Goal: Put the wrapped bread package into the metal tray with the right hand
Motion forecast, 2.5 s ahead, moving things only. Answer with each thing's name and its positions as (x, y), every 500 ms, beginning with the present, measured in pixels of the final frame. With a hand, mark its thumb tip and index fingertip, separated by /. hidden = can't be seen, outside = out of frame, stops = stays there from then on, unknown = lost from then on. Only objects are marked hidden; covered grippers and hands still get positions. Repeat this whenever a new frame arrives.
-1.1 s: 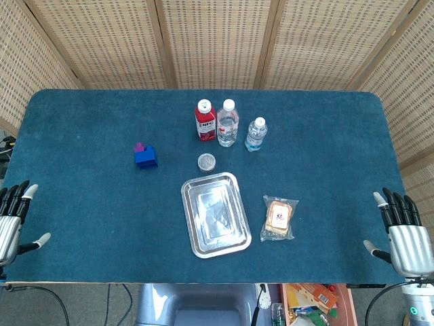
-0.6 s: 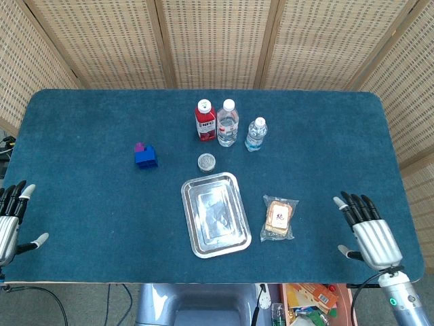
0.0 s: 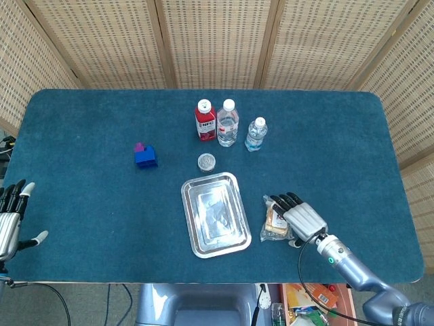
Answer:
wrapped bread package: (279, 218) (271, 219) (226, 206) (212, 217) stops
left hand: (47, 232)/(33, 183) (45, 231)/(31, 183) (45, 229)/(31, 180) (41, 228)/(25, 179) (44, 230)/(29, 181) (45, 232)/(32, 184)
right hand: (290, 243)/(267, 202) (279, 232)/(261, 204) (237, 215)/(215, 190) (205, 227)/(186, 206) (229, 203)/(210, 170) (336, 227)/(329, 180)

